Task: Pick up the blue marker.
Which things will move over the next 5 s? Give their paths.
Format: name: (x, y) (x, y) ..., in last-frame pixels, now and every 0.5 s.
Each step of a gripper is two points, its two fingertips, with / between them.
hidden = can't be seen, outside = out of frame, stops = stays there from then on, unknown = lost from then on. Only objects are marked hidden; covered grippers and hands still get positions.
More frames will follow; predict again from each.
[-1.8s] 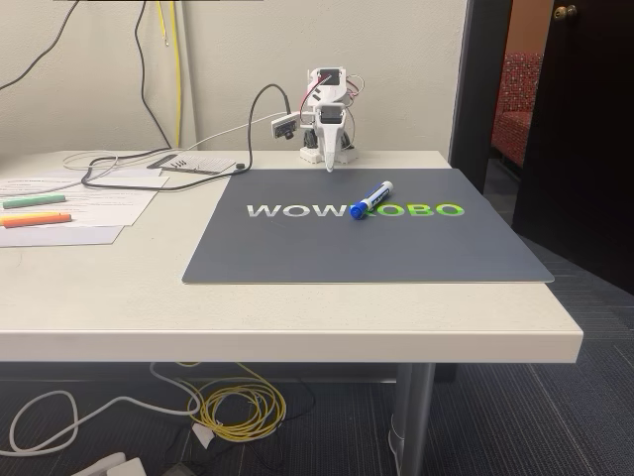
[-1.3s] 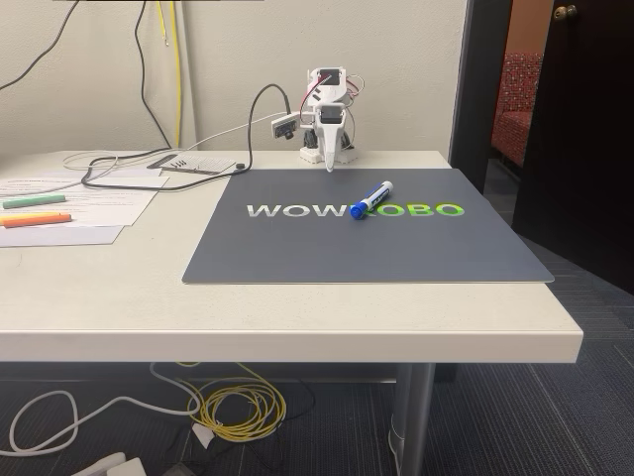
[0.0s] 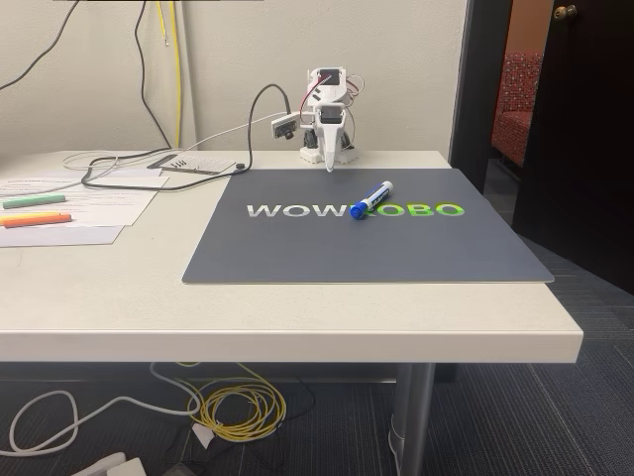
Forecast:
gripper: (329, 171)/(329, 170) (329, 171)/(329, 170) (329, 171)/(329, 170) (329, 169)/(329, 169) (325, 153)/(326, 153) (320, 134)/(320, 134) (320, 137)/(320, 136) (346, 145)/(346, 144) (365, 162)/(371, 161) (365, 183)/(378, 181) (354, 196)/(380, 195)

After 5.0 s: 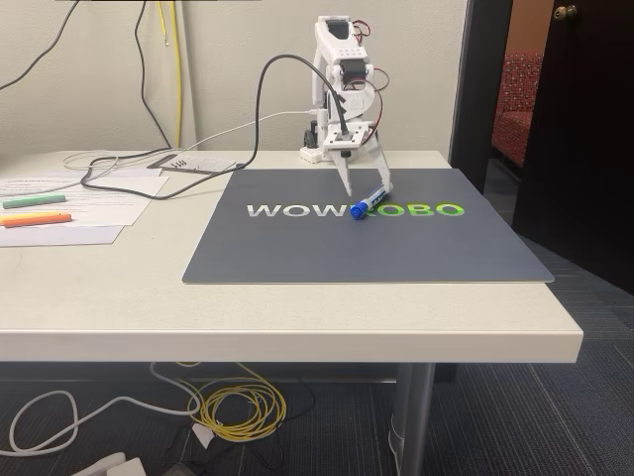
blue marker: (371, 200) (371, 200) (369, 200) (367, 200) (367, 179) (367, 144) (360, 117) (343, 115) (330, 108) (328, 101) (326, 95)
gripper: (354, 196)/(380, 195) (357, 205)/(383, 204) (364, 206)/(378, 205) (366, 205)/(374, 204) (373, 194)/(380, 193) (380, 153)/(385, 151) (364, 123)/(366, 119) (346, 121)/(345, 116) (332, 114)/(331, 109) (330, 114)/(329, 108) (327, 101)/(326, 95)

